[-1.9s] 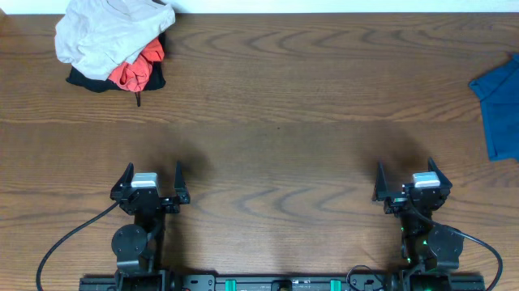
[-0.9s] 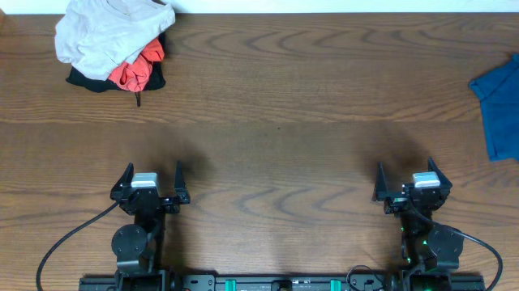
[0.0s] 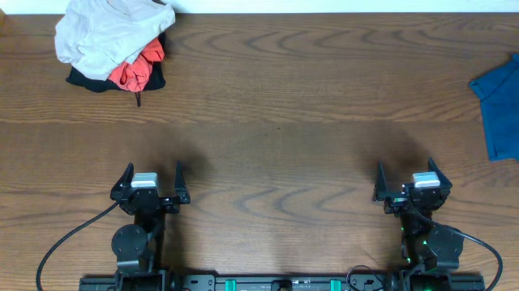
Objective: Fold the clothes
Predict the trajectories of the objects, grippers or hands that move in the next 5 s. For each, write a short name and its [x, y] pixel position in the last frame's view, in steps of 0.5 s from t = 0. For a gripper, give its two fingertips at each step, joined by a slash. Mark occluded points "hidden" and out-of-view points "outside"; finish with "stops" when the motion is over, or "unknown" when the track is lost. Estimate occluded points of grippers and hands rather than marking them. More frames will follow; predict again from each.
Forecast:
robot's right gripper: [381, 163]/[427, 159] [381, 163]/[427, 159] [381, 163]/[427, 160] [379, 164]/[425, 159] [355, 177]/[400, 151] [361, 178]/[412, 143] [354, 115]/[392, 95] [351, 106]/[386, 91] [455, 93]/[501, 110] [494, 70]/outside [505, 72]/outside

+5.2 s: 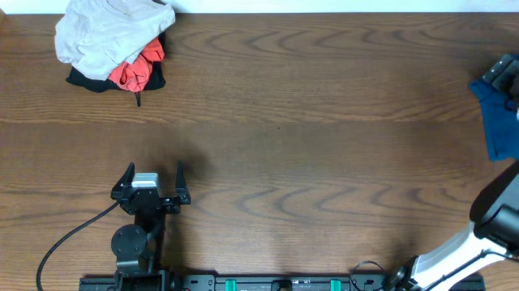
blue shirt: [503, 107] [503, 107] [503, 107] [503, 107] [503, 107] [503, 107] [503, 107] [503, 107] [502, 106] [498, 104] [446, 97]
robot's right gripper: [502, 70]/outside [491, 83]/[516, 107] [490, 92]/[510, 113] [498, 101]/[505, 108] [501, 105]/[501, 105] [492, 91]/[506, 105] [493, 88]/[504, 100] [495, 92]/[500, 98] [498, 97]/[498, 97] [510, 64]/[510, 64] [433, 27]/[433, 27]

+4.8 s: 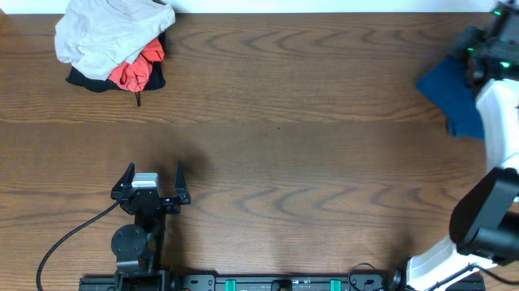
blue shirt: [477, 98] [401, 96] [329, 106] [322, 113] stops
robot's left gripper: [136, 157]/[182, 159] [136, 157]/[182, 159] [136, 157]/[182, 159] [136, 157]/[182, 159] [136, 157]/[182, 159] [165, 150]/[209, 168] [171, 132]/[214, 157] [208, 142]/[245, 156] [241, 164]/[277, 159] [263, 172]/[296, 161] [269, 167]/[299, 156]
robot's right gripper: [471, 37]/[471, 37] [361, 34]/[361, 34] [271, 65]/[283, 64] [272, 80]/[297, 77] [338, 91]/[380, 94] [362, 101]/[403, 110] [360, 98]/[401, 107] [380, 95]/[419, 112] [394, 96]/[430, 118] stops

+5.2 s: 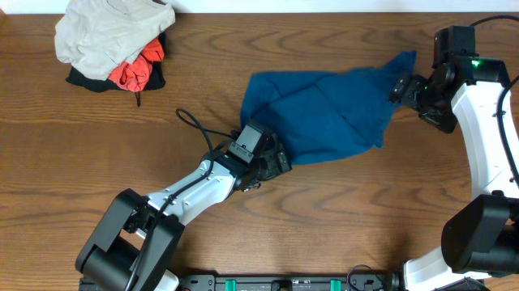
blue shirt: [320, 115] [320, 115] [320, 115] [320, 115] [320, 115] [320, 115] [321, 115] [326, 119] [330, 122] [336, 127] [341, 144]
robot's left gripper: [269, 168]/[299, 157] [274, 162]/[301, 151] [282, 163]/[287, 161] [283, 163]/[284, 163] [282, 163]/[283, 163] [282, 163]/[283, 163] [282, 164]/[283, 163] [282, 164]/[283, 163] [277, 164]/[277, 164] [272, 154]/[273, 154] [260, 148]/[260, 148]
robot's right gripper: [396, 99]/[433, 121] [398, 107]/[435, 128] [400, 121]/[433, 139] [368, 125]/[397, 145] [374, 104]/[395, 116] [364, 112]/[386, 125] [363, 116]/[374, 123] [367, 118]/[367, 118] [388, 113]/[388, 113] [410, 105]/[410, 105] [433, 119]/[433, 119]

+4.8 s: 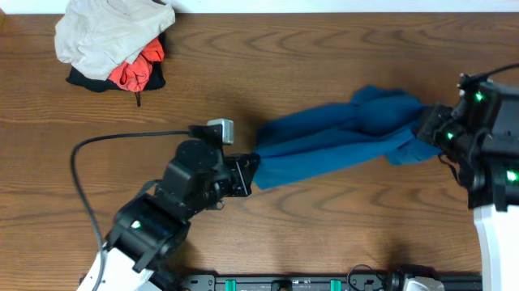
blue shirt: [345, 136] [337, 155] [331, 150] [322, 159] [314, 168] [316, 146] [308, 144] [300, 150] stops
robot's left gripper: [267, 152]/[268, 152] [235, 141]/[236, 141] [209, 125]/[210, 124] [193, 122]/[194, 121] [171, 115]/[172, 115] [189, 77]/[190, 76] [153, 53]/[194, 37] [164, 79]/[209, 65] [167, 100]/[205, 88] [177, 115]/[212, 103] [176, 126]/[208, 112]
robot's right gripper: [427, 111]/[427, 111] [432, 131]/[432, 131] [434, 127]/[434, 127] [443, 125]/[443, 125] [474, 119]/[474, 119] [444, 73]/[444, 73] [393, 30]/[439, 45] [393, 62]/[440, 73] [391, 74]/[438, 84] stops

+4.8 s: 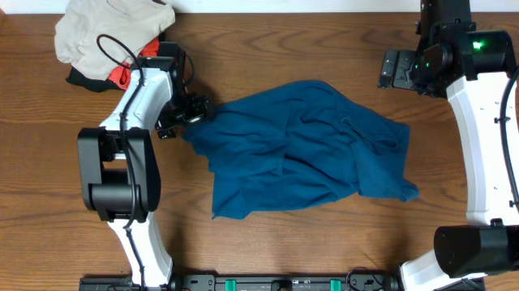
blue shirt: [300, 150] [300, 150] [300, 150] [301, 150] [302, 150] [302, 150] [302, 150] [302, 149] [303, 148] [303, 146] [300, 133]
robot's left gripper: [181, 124]/[214, 112] [181, 123]/[212, 109] [187, 129]/[217, 114] [203, 125]/[217, 118] [206, 123]/[214, 119] [207, 124]/[214, 120] [207, 123]/[214, 119] [207, 123]/[214, 119] [210, 122]/[211, 121] [206, 106]/[207, 106] [191, 76]/[192, 76]
robot's right gripper: [388, 75]/[436, 84] [388, 75]/[436, 84] [388, 75]/[436, 84] [389, 75]/[437, 84] [401, 84]/[441, 97] [395, 98]/[428, 118] [385, 121]/[412, 141] [371, 121]/[396, 140] [382, 130]/[382, 131] [391, 114]/[391, 114] [419, 88]/[419, 88]

